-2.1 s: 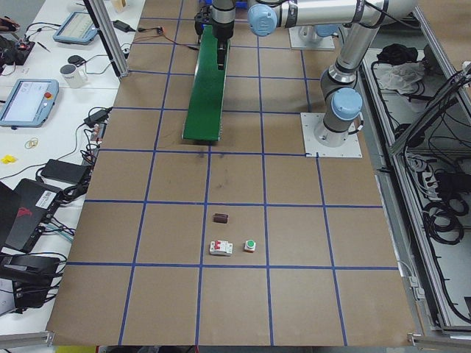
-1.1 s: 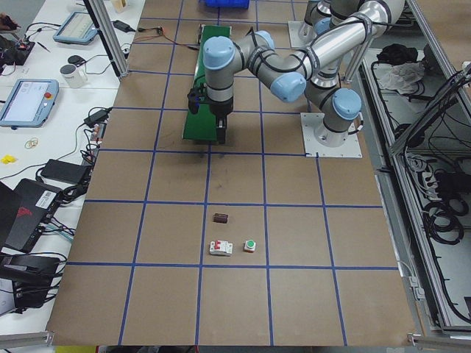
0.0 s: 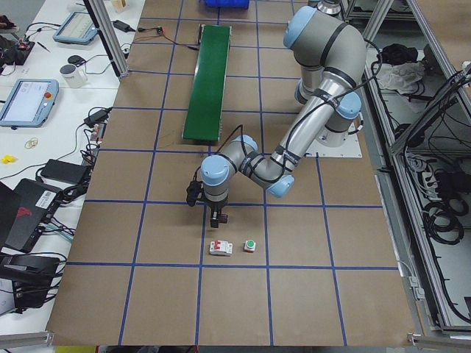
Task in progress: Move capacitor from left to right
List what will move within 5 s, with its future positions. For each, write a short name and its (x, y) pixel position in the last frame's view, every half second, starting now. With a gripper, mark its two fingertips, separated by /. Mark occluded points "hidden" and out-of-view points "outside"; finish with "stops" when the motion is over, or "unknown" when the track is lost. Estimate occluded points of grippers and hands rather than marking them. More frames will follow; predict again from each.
dark brown cylindrical capacitor: (221, 218) (221, 216) (222, 214) (219, 195) (211, 160) (204, 126) (200, 118) (196, 124) (194, 125) (196, 119) (197, 112)
robot's left gripper: (217, 223)/(220, 202) (218, 226)/(221, 207) (220, 221)/(221, 212) (222, 204)/(223, 196) (208, 156)/(209, 150) (200, 123)/(202, 117) (200, 122)/(201, 116) (193, 129)/(195, 124) (193, 129)/(195, 123) (198, 103)/(200, 88) (206, 80)/(208, 65)

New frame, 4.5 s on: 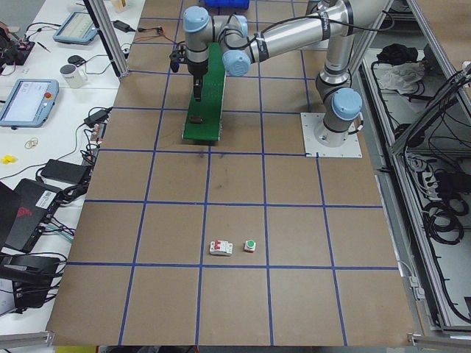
dark brown cylindrical capacitor: (196, 119) (197, 112) (198, 105) (199, 98) (200, 91) (202, 85) (203, 78) (204, 72) (205, 66) (206, 60) (207, 54)
robot's left gripper: (198, 103)/(200, 88) (206, 80)/(208, 65) (209, 80)/(211, 65) stops
robot's right gripper: outside outside (216, 15)/(218, 5) (211, 31)/(212, 20) (211, 37)/(212, 27) stops

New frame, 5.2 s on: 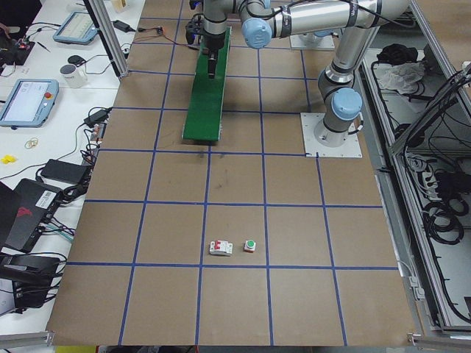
robot's right gripper: (209, 38)/(211, 29) (209, 41)/(211, 32) (210, 43)/(211, 35) (210, 41)/(211, 34) (208, 32)/(208, 28) (207, 9)/(208, 5) outside outside outside outside outside

